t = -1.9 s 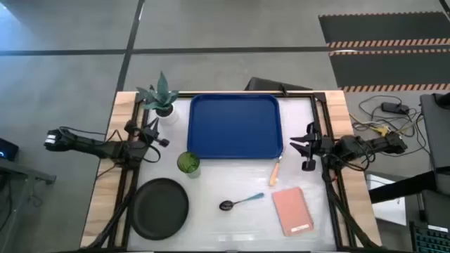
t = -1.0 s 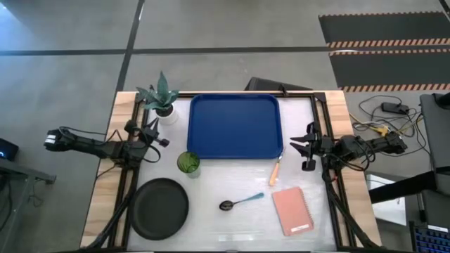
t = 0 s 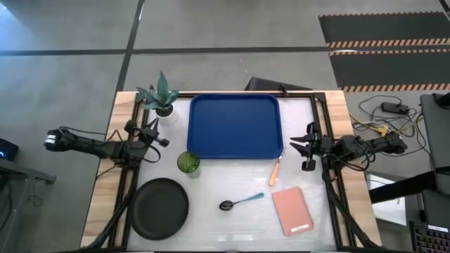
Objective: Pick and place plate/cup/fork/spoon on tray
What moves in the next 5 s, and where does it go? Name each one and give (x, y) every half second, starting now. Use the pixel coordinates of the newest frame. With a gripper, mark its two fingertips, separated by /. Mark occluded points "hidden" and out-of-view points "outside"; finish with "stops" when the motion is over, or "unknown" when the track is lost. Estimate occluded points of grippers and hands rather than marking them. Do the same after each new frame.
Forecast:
robot's left gripper: (157, 119)/(157, 119) (157, 119)/(157, 119) (157, 119)/(157, 119) (157, 119)/(157, 119) (178, 131)/(178, 131) (174, 141)/(174, 141) (169, 138)/(169, 138) (177, 141)/(177, 141) (181, 154)/(181, 154) (185, 186)/(185, 186) (182, 215)/(182, 215)

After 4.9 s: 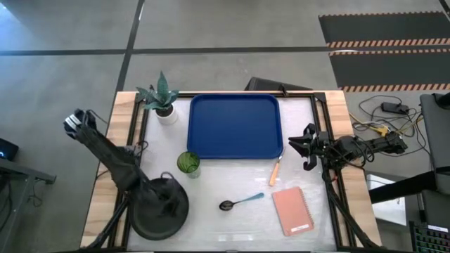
black plate: (159, 209) (159, 209) (159, 209) (159, 209) (159, 209) (159, 209) (159, 210) (162, 212) (190, 214) (222, 203) (233, 154)
robot's left gripper: (186, 213)/(186, 213) (179, 224)/(179, 224) (187, 236)/(187, 236) (179, 227)/(179, 227) (178, 225)/(180, 226) (176, 224)/(183, 228) (181, 224)/(181, 225) (183, 228)/(183, 228) (193, 241)/(193, 241) (214, 238)/(214, 239) (227, 184)/(227, 184)

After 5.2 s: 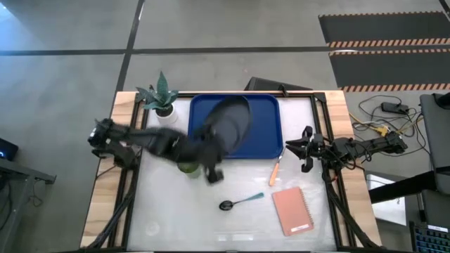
black plate: (228, 126) (214, 107) (219, 115) (216, 118) stops
robot's left gripper: (226, 152)/(226, 152) (221, 125)/(221, 125) (227, 130)/(227, 130) (225, 133)/(225, 133) (225, 136)/(225, 136) (224, 137)/(224, 137) (224, 137)/(224, 137) (224, 137)/(225, 137) (223, 136)/(225, 138) (227, 131)/(229, 134) (215, 137)/(216, 140)
robot's right gripper: (286, 146)/(286, 144) (286, 146)/(286, 144) (286, 146)/(286, 144) (286, 146)/(286, 144) (286, 146)/(286, 144) (286, 146)/(286, 144) (286, 146)/(286, 144) (286, 146)/(286, 144) (286, 146)/(286, 144) (285, 148)/(285, 146) (274, 135)/(275, 135)

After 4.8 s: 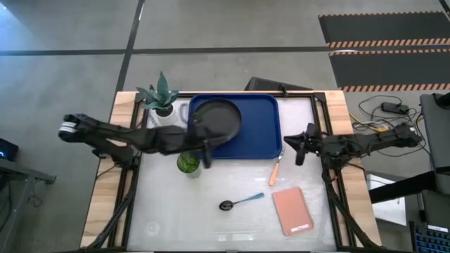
robot's left gripper: (225, 134)/(226, 137) (204, 136)/(204, 139) (198, 135)/(199, 138) (197, 134)/(197, 138) (196, 134)/(197, 137) (196, 134)/(197, 137) (191, 139)/(191, 142) (186, 140)/(186, 143) stops
robot's right gripper: (282, 140)/(283, 139) (258, 133)/(258, 133) (235, 124)/(235, 124) (232, 126)/(232, 125) (237, 134)/(237, 134) (242, 163)/(242, 163) (221, 161)/(221, 161) (199, 161)/(199, 161) (196, 171)/(194, 162) (195, 170)/(194, 161) (196, 168)/(196, 166)

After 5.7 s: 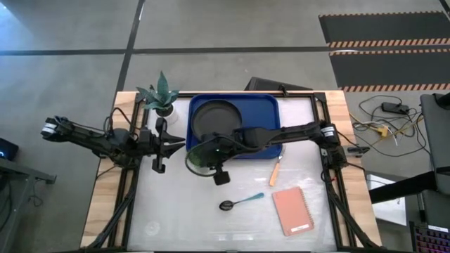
green glass cup: (199, 155) (224, 131) (249, 107) (258, 97) stops
robot's right gripper: (202, 162)/(202, 162) (230, 133)/(230, 133) (254, 102)/(254, 102) (254, 98)/(254, 98) (253, 95)/(253, 94) (253, 97)/(253, 97) (252, 97)/(254, 93) (253, 98)/(257, 94) (249, 136)/(251, 134) (264, 167)/(269, 165) (264, 170)/(271, 168)

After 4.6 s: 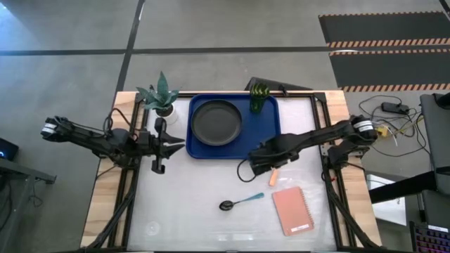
fork with orange handle: (277, 167) (276, 167) (276, 167) (276, 167) (279, 168) (283, 168) (287, 167) stops
robot's right gripper: (266, 166)/(271, 164) (264, 170)/(271, 167) (269, 171)/(276, 170) (270, 170)/(277, 169) (272, 170)/(276, 170) (277, 170)/(279, 170) (287, 164)/(288, 164) (289, 161)/(289, 161) (287, 164)/(289, 164) (280, 163)/(288, 162) (286, 164)/(289, 163)

